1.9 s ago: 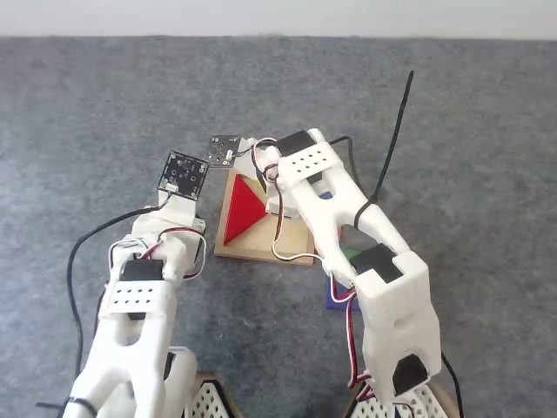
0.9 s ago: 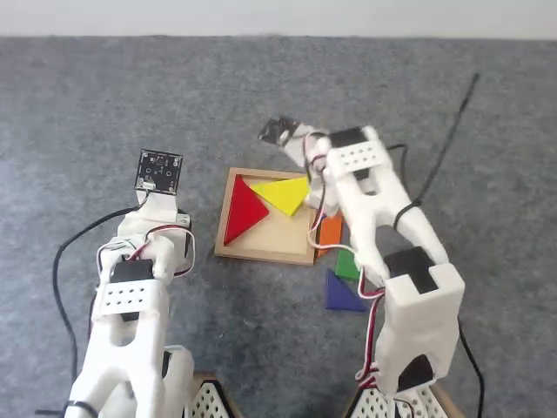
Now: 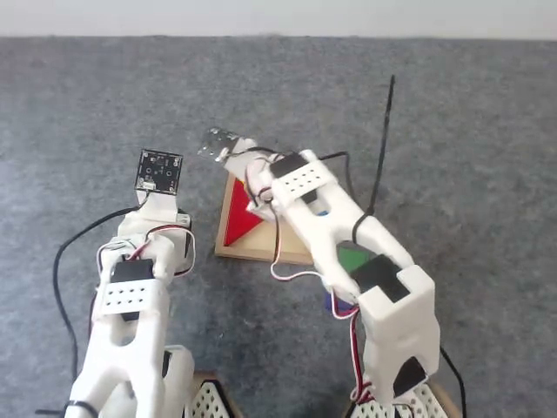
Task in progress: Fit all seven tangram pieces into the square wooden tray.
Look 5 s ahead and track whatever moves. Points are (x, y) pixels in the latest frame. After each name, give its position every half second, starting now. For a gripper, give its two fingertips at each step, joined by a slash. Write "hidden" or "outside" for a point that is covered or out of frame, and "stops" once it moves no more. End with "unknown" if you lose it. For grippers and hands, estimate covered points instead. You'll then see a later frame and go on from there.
right gripper: (275, 202)/(280, 194) (334, 188)/(341, 181) (378, 232)/(386, 227) (382, 232)/(391, 227) (385, 238)/(397, 233) (401, 256)/(420, 248) (446, 275)/(470, 268) (394, 271)/(419, 262) (397, 278)/(420, 267) stops

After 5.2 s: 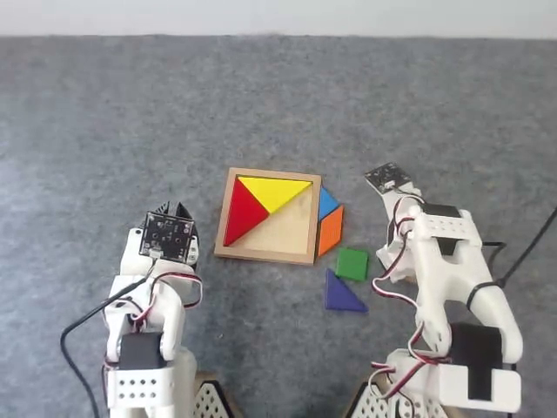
small tan triangle: (409, 273) (408, 274) (408, 275) (407, 275) (406, 275) (405, 274) (386, 257) (350, 234) (310, 234) (287, 239) (277, 238)
left gripper: (169, 201)/(179, 202) (170, 202)/(180, 203) (170, 203)/(181, 203) (171, 203)/(181, 204) (171, 203)/(181, 204) (171, 203)/(181, 204) (171, 203)/(181, 204) (171, 203)/(181, 204) (165, 210)/(176, 211) (162, 215)/(172, 215) (161, 215)/(171, 216)
right gripper: (398, 280)/(419, 266) (398, 280)/(417, 267) (399, 280)/(416, 268) (399, 280)/(415, 269) (399, 280)/(414, 269) (398, 276)/(413, 268) (378, 257)/(395, 252) (342, 230)/(359, 232) (302, 228)/(318, 234) (281, 231)/(295, 241) (272, 229)/(285, 242)

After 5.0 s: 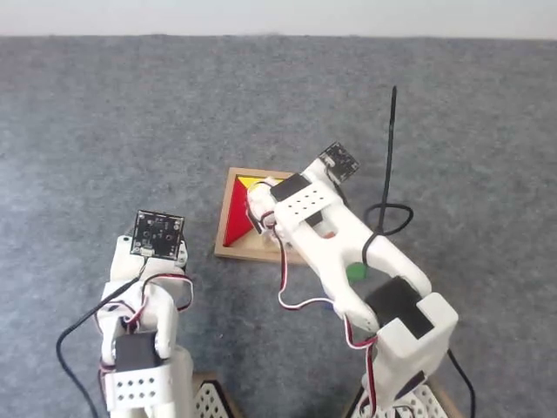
small tan triangle: (277, 238) (273, 236) (273, 237) (273, 237) (255, 242) (241, 245) stops
right gripper: (272, 229)/(285, 242) (275, 214)/(292, 227) (290, 227)/(303, 226) (285, 234)/(295, 234) (270, 237)/(279, 237) (262, 237)/(271, 237) (344, 235)/(352, 233) (365, 254)/(374, 250) (360, 266)/(369, 257) (364, 284)/(371, 269) (351, 301)/(361, 282)

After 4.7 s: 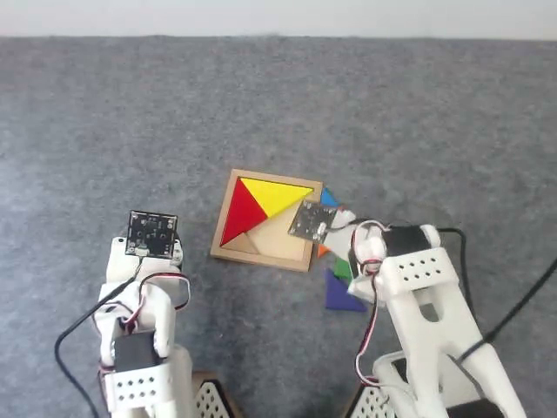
right gripper: (368, 293)/(374, 275) (339, 307)/(352, 287) (335, 316)/(350, 297) (330, 312)/(346, 294) (327, 308)/(344, 291) (332, 311)/(344, 290) (339, 313)/(345, 288) (340, 314)/(347, 289) (339, 314)/(347, 290) (335, 312)/(346, 290) (330, 311)/(344, 291)

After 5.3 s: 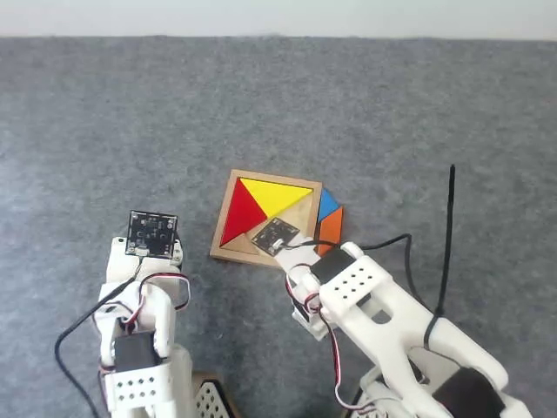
left gripper: (155, 216)/(165, 217) (155, 216)/(165, 217) (155, 216)/(166, 217) (156, 216)/(166, 217) (156, 216)/(166, 217) (156, 216)/(166, 217) (156, 216)/(166, 217) (156, 216)/(166, 217) (155, 216)/(165, 217) (149, 217)/(159, 218) (142, 219)/(152, 219)
right gripper: (327, 310)/(343, 291) (313, 322)/(331, 303) (316, 323)/(331, 302) (319, 324)/(331, 301) (321, 323)/(332, 299) (322, 320)/(332, 297) (326, 315)/(330, 293) (326, 312)/(329, 291) (321, 302)/(320, 281) (307, 283)/(301, 263) (289, 263)/(278, 245)

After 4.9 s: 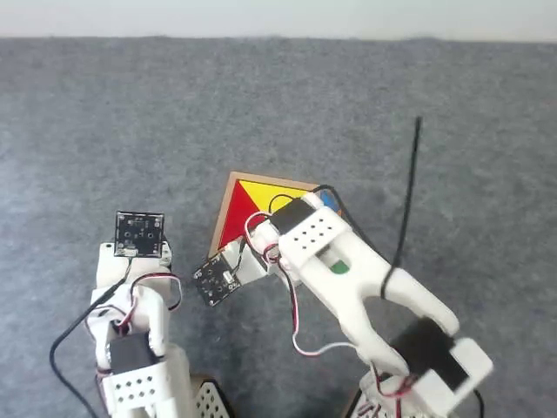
dark blue triangle: hidden hidden (277, 246) (277, 246) (277, 246) (280, 248) (289, 249) stops
right gripper: (291, 264)/(280, 246) (284, 258)/(274, 240) (288, 247)/(278, 226) (282, 242)/(278, 223) (267, 244)/(272, 231) (268, 247)/(273, 237) (280, 249)/(283, 239) (317, 239)/(323, 230) (338, 241)/(349, 232) (333, 247)/(352, 238) (328, 250)/(347, 239)

